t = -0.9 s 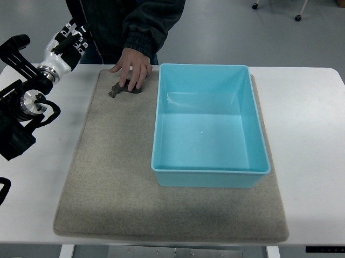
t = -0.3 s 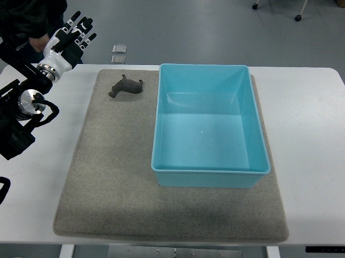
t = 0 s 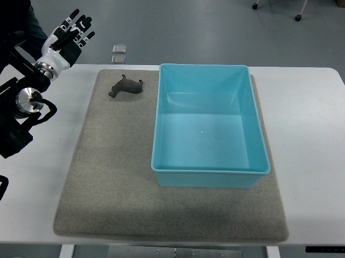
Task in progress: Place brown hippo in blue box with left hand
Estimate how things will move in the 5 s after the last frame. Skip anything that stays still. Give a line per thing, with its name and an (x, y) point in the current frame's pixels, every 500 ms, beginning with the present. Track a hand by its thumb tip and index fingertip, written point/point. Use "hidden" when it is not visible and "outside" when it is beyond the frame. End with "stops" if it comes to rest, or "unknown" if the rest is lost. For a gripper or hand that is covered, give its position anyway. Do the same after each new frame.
black and white robot hand (left): (89, 19)/(77, 10) (85, 19)/(73, 12) (83, 14)/(71, 6) (85, 8)/(71, 1) (111, 33)/(100, 9) (123, 62)/(123, 33) (124, 84)/(134, 57) (127, 92)/(138, 69) (131, 95)/(140, 76) (127, 95)/(136, 76) (129, 95)/(136, 82)

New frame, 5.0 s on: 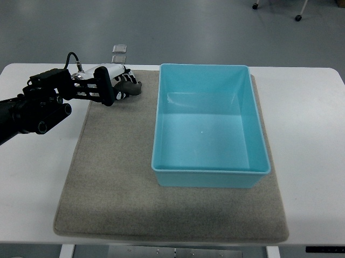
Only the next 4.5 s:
brown toy hippo: (126, 88) (148, 73) (170, 59) (188, 67) (199, 112) (205, 141) stops
black and white robot hand (left): (128, 96)/(135, 82) (150, 82)/(159, 67) (172, 68)/(182, 52) (189, 76)/(200, 61) (198, 120)/(211, 108) (201, 150)/(223, 134) (198, 125)/(226, 95) (175, 22)/(162, 4) (106, 3)/(88, 2) (100, 21)/(80, 18)

